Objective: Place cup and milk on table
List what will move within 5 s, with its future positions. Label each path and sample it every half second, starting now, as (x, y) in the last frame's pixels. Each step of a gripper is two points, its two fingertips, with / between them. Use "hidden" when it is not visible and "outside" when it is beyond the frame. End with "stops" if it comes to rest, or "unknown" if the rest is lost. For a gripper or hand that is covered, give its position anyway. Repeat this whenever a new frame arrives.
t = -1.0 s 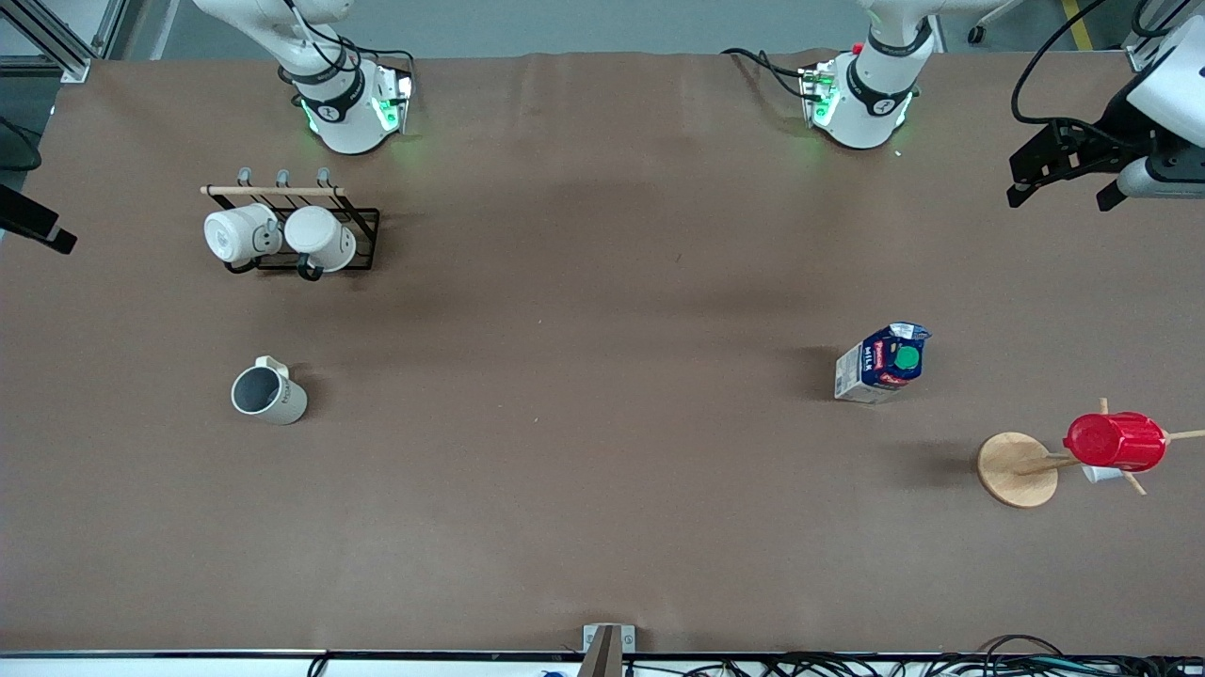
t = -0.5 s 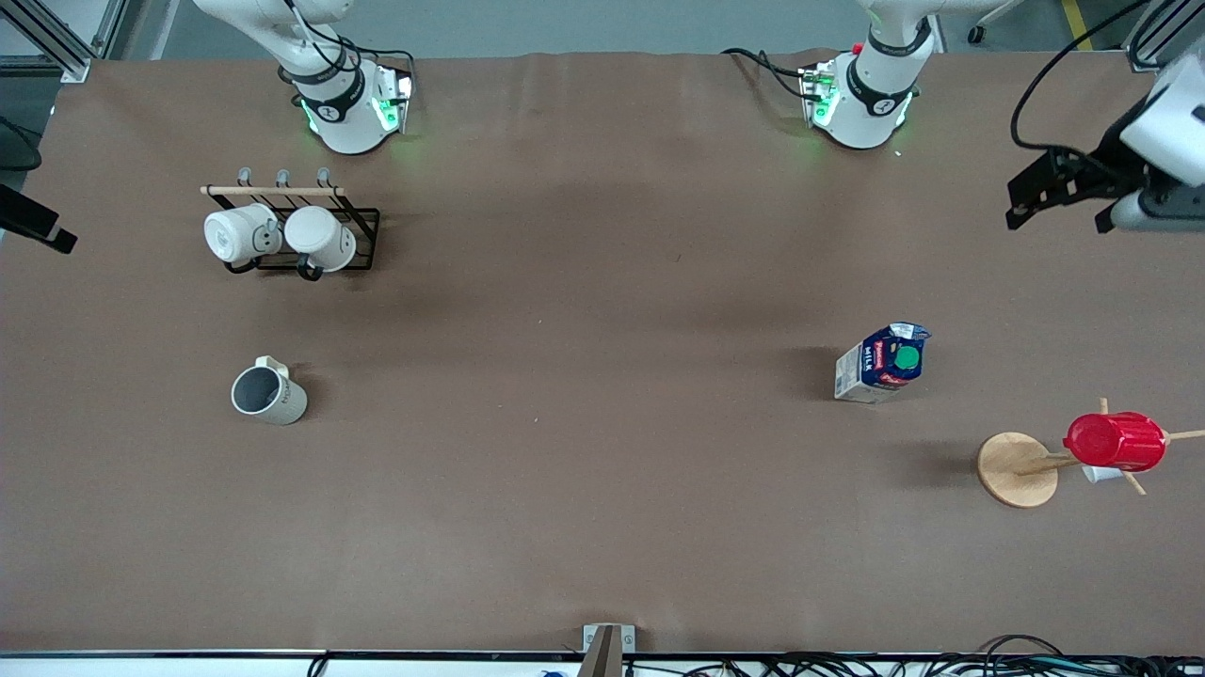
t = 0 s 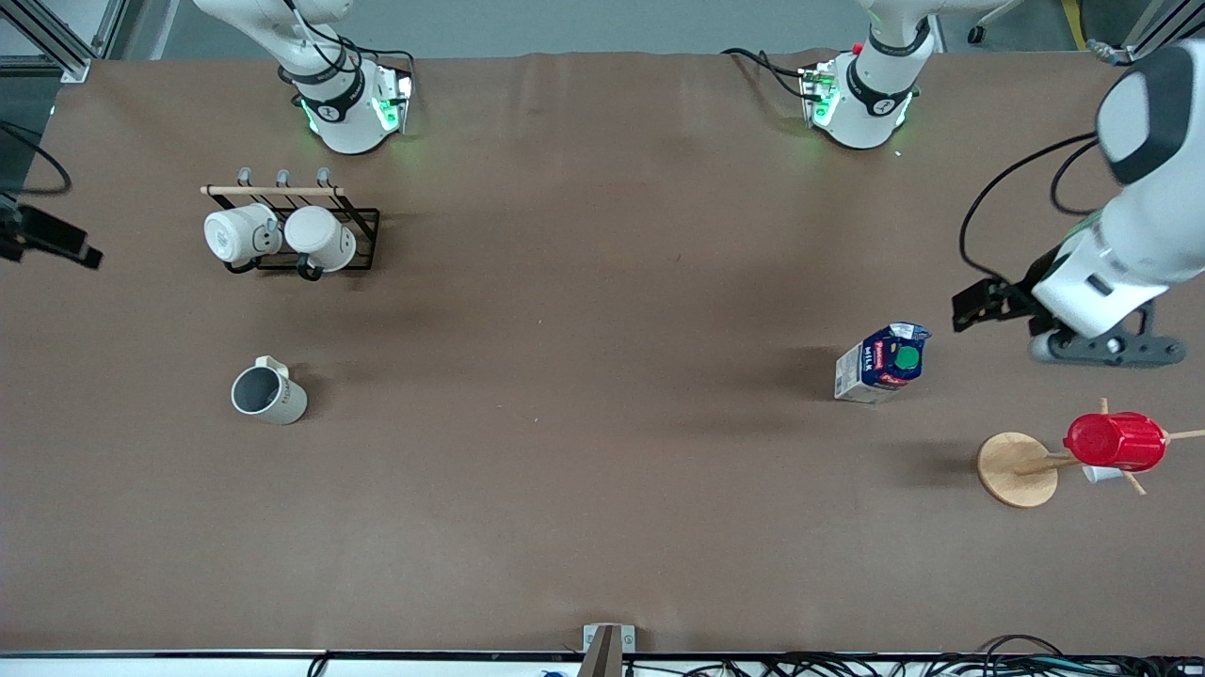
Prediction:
grey mug: (267, 391) (267, 391) (268, 391) (269, 391) (294, 386) (423, 373) (540, 348) (570, 360) stops
blue and white milk carton: (879, 363) (879, 363) (880, 366) (881, 370) (890, 380) (882, 377) (828, 369) (721, 363) (650, 358) (629, 350) (629, 350)
robot's left gripper: (956, 329)/(1026, 332) (894, 358)/(955, 364) (877, 365)/(930, 370) (886, 364)/(910, 366) (900, 373)/(920, 375) (897, 370)/(918, 372) (840, 356)/(861, 358) (716, 353)/(736, 353) (647, 352)/(666, 352) (625, 345)/(643, 344) (616, 346)/(636, 344)
robot's right gripper: (30, 260)/(101, 267) (150, 374)/(208, 371) (202, 393)/(253, 386) (230, 397)/(254, 394) (257, 391)/(259, 391) (399, 374)/(401, 375) (523, 342)/(525, 343) (549, 355)/(553, 356) (520, 348)/(561, 362) (339, 327)/(400, 349) (113, 273)/(182, 289)

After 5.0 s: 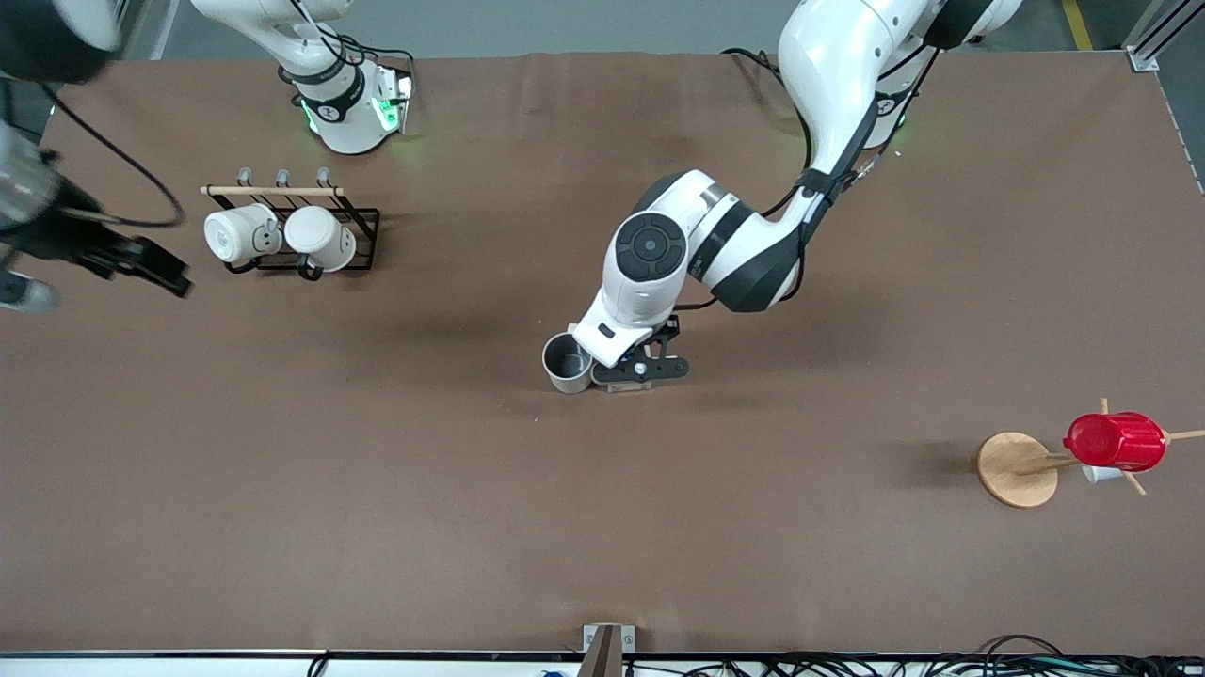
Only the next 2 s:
robot's left gripper: (617, 346)/(636, 344) (605, 355)/(662, 351) (803, 339)/(882, 329) (954, 296)/(1036, 296) (977, 231)/(1055, 231)
robot's right gripper: (118, 274)/(186, 291) (20, 251)/(96, 260) (51, 257)/(126, 265) stops

